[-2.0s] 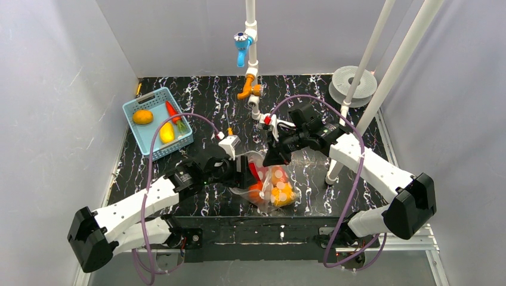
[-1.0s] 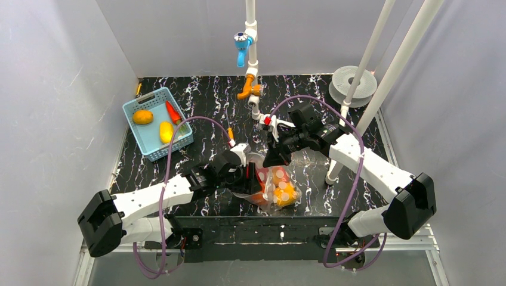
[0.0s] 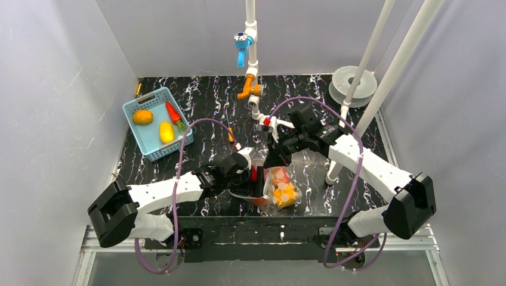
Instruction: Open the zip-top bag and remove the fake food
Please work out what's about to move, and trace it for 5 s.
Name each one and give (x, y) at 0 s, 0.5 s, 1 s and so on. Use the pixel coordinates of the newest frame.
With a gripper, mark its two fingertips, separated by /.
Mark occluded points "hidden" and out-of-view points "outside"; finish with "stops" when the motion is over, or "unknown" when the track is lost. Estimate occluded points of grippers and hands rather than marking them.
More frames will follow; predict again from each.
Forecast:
clear polka-dot zip-top bag: (267, 185) (268, 184) (269, 184) (267, 185) (265, 186) (263, 186) (261, 184) (260, 183) stops
orange toy pumpkin: (259, 196) (259, 194) (259, 193) (257, 186) (255, 181) (251, 178) (247, 173) (244, 169) (234, 167) (225, 160) (210, 148)
yellow toy bell pepper: (285, 195) (286, 195) (286, 195) (283, 197) (281, 199) (280, 199) (277, 200) stops
robot's left gripper: (251, 189)/(267, 193) (252, 191)/(266, 193) (257, 192)/(268, 194) (252, 192)/(263, 194) (254, 188)/(263, 191) (249, 182)/(259, 185) (246, 176)/(255, 177) (239, 172)/(250, 173) (231, 170)/(241, 173) (222, 162)/(233, 165) (208, 152)/(220, 154)

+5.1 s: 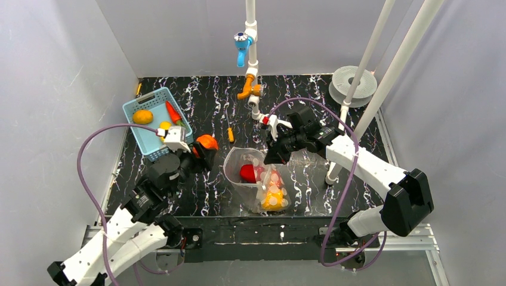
orange toy pumpkin: (206, 145) (193, 134) hidden hidden (157, 123) (153, 123) stops
robot's left gripper: (202, 148)/(215, 149) (188, 139)/(201, 137) (167, 133)/(178, 127) (157, 125)/(167, 119) (150, 124)/(165, 113) (150, 123)/(166, 109) (171, 127)/(183, 114) (184, 139)/(195, 129) (196, 147)/(206, 138) (211, 159)/(223, 159) (221, 166)/(235, 175)

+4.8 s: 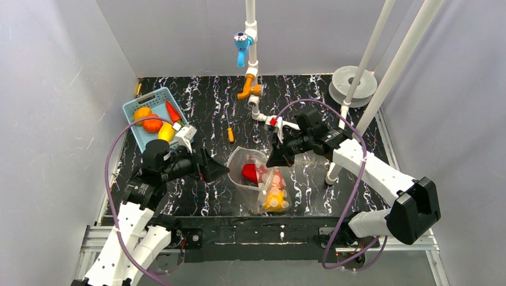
clear polka-dot zip-top bag: (259, 180) (259, 180) (259, 181) (261, 182) (266, 183) (272, 185) (268, 184) (267, 183) (269, 182) (272, 181) (274, 181)
red toy bell pepper: (252, 172) (252, 172) (253, 172) (255, 173) (259, 174) (262, 175) (260, 174) (259, 172) (262, 170) (269, 169) (271, 170)
pink-orange toy peach: (274, 179) (274, 179) (274, 179) (275, 179) (280, 178) (285, 176) (281, 176) (281, 176) (283, 175) (288, 173) (290, 173)
yellow toy bell pepper: (275, 200) (275, 200) (275, 200) (276, 200) (283, 198) (289, 196) (286, 195) (285, 194) (286, 193) (290, 192) (291, 192)
robot's left gripper: (216, 163)/(229, 170) (233, 169)/(247, 183) (243, 166)/(254, 178) (249, 164)/(255, 181) (256, 166)/(260, 184) (258, 170)/(263, 187) (257, 170)/(264, 188) (257, 163)/(264, 185) (259, 161)/(266, 179) (263, 161)/(269, 176) (263, 165)/(266, 174)

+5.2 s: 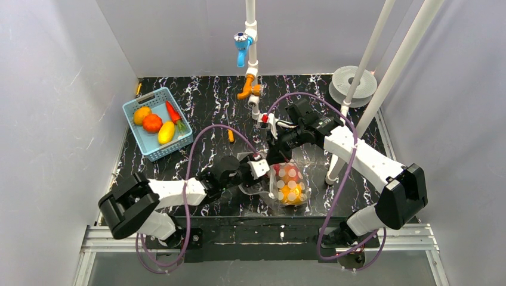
red toy bell pepper: (270, 171) (264, 172) (260, 174) (253, 175) (246, 164) (214, 138) hidden hidden hidden (153, 137) (152, 137)
robot's left gripper: (261, 164)/(265, 173) (255, 168)/(259, 177) (252, 169)/(255, 178) (243, 170)/(247, 180) (234, 161)/(240, 169) (202, 140)/(210, 145) (173, 127)/(182, 127) (147, 130)/(156, 127) (140, 137)/(156, 130) (144, 131)/(164, 121) (174, 130)/(190, 122)

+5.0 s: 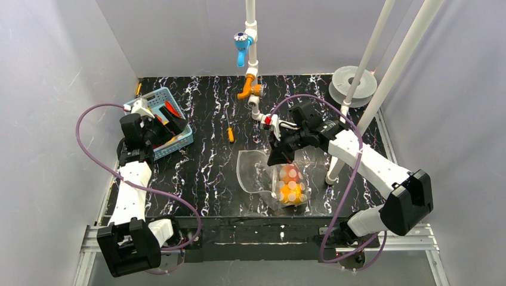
clear polka-dot zip-top bag: (273, 179) (272, 176) (268, 180) (264, 182) (264, 183) (262, 184) (262, 184) (261, 185) (257, 189) stops
pink-orange toy peach: (289, 174) (286, 171) (277, 172) (277, 174) (276, 173) (274, 172) (274, 172) (272, 176) (267, 181) (267, 180) (264, 183)
yellow toy bell pepper: (292, 193) (291, 190) (285, 187) (285, 187) (283, 188) (281, 189) (280, 190) (277, 194) stops
robot's left gripper: (173, 130)/(188, 122) (204, 144)/(215, 141) (217, 165)/(227, 166) (233, 179)/(242, 182) (240, 186)/(253, 189) (242, 182)/(252, 189) (245, 178)/(253, 188) (248, 178)/(256, 189) (250, 178)/(260, 193) (253, 176)/(262, 194) (254, 177)/(263, 197)
robot's right gripper: (268, 163)/(268, 163) (271, 155)/(271, 155) (270, 164)/(271, 161) (269, 179)/(269, 168) (269, 180)/(269, 167) (276, 164)/(278, 161) (278, 162)/(278, 161) (272, 170)/(272, 170) (266, 174)/(267, 172) (277, 163)/(280, 159) (269, 177)/(270, 174)

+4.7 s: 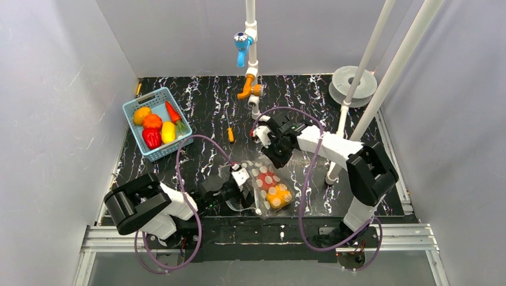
pink-orange toy peach: (266, 180) (263, 185) (254, 182) (255, 182) (260, 179) (264, 176) (264, 176) (260, 178) (254, 177) (243, 174) (225, 162)
yellow toy bell pepper: (278, 196) (276, 198) (274, 193) (274, 195) (279, 188) (283, 183) stops
robot's left gripper: (253, 176)/(263, 194) (255, 178)/(264, 198) (254, 167)/(265, 188) (251, 171)/(262, 192) (251, 170)/(261, 191) (250, 171)/(259, 192) (258, 167)/(268, 187) (263, 165)/(272, 183) (255, 164)/(265, 180) (243, 163)/(254, 180) (222, 157)/(238, 169)
robot's right gripper: (276, 167)/(278, 164) (266, 177)/(268, 175) (267, 174)/(273, 163) (264, 180)/(269, 166) (265, 180)/(265, 180) (273, 168)/(273, 168) stops

